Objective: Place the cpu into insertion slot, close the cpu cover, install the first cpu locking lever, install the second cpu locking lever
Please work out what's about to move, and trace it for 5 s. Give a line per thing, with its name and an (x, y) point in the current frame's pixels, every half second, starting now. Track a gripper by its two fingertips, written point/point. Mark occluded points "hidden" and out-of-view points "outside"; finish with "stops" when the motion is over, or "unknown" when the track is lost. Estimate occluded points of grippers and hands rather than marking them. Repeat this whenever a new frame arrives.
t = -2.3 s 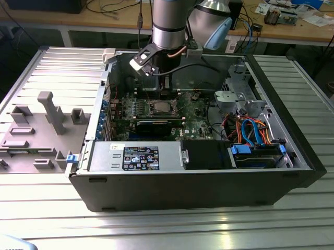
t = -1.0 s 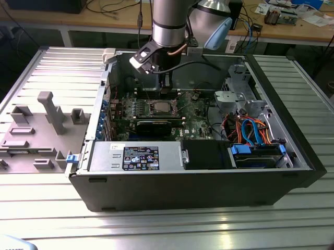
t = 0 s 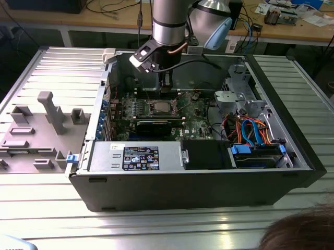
gripper: (163, 96)/(163, 96) (163, 96)/(163, 96) (163, 96)/(163, 96) (163, 95)/(163, 95) (163, 95)/(163, 95) (163, 95)/(163, 95) (163, 94)/(163, 94) (163, 94)/(163, 93) (163, 92)/(163, 92) (164, 91)/(164, 91) (164, 89)/(164, 89)

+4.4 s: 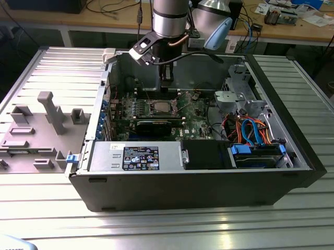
gripper: (163, 91)/(163, 91) (164, 89)/(164, 89) (164, 87)/(164, 87) (164, 87)/(164, 87) (164, 87)/(164, 87) (165, 87)/(165, 87) (167, 87)/(167, 87) (170, 87)/(170, 87) (171, 87)/(171, 87) stops

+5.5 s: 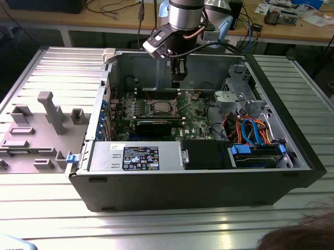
gripper: (175, 87)/(175, 87) (175, 87)/(175, 87) (176, 87)/(176, 87) (177, 87)/(177, 87) (177, 87)/(177, 87) (178, 87)/(178, 87) (181, 87)/(181, 87) stops

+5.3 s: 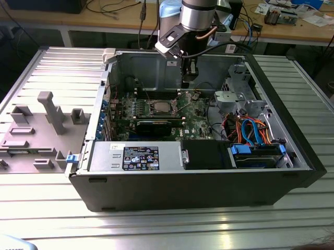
gripper: (184, 87)/(184, 87) (185, 87)/(185, 87) (186, 87)/(186, 87) (186, 87)/(186, 87) (187, 87)/(187, 87) (188, 87)/(188, 87) (188, 87)/(188, 87) (189, 87)/(189, 87) stops

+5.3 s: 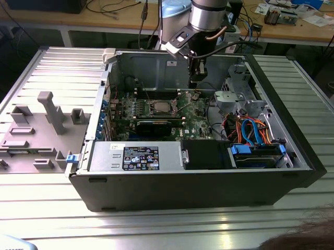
gripper: (192, 87)/(191, 87) (192, 87)/(192, 87) (192, 87)/(192, 87) (193, 87)/(193, 87) (193, 87)/(193, 87) (194, 87)/(194, 87) (196, 87)/(196, 87) (197, 89)/(197, 89) (197, 90)/(197, 90) stops

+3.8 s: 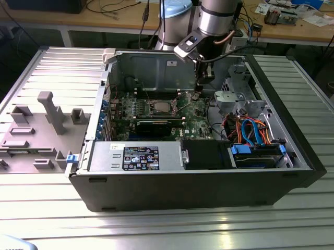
gripper: (198, 90)/(198, 89) (197, 91)/(197, 91) (197, 92)/(197, 92) (197, 93)/(197, 93) (197, 93)/(197, 93) (196, 93)/(196, 93) (196, 93)/(196, 93) (195, 93)/(195, 93) (194, 93)/(194, 93) stops

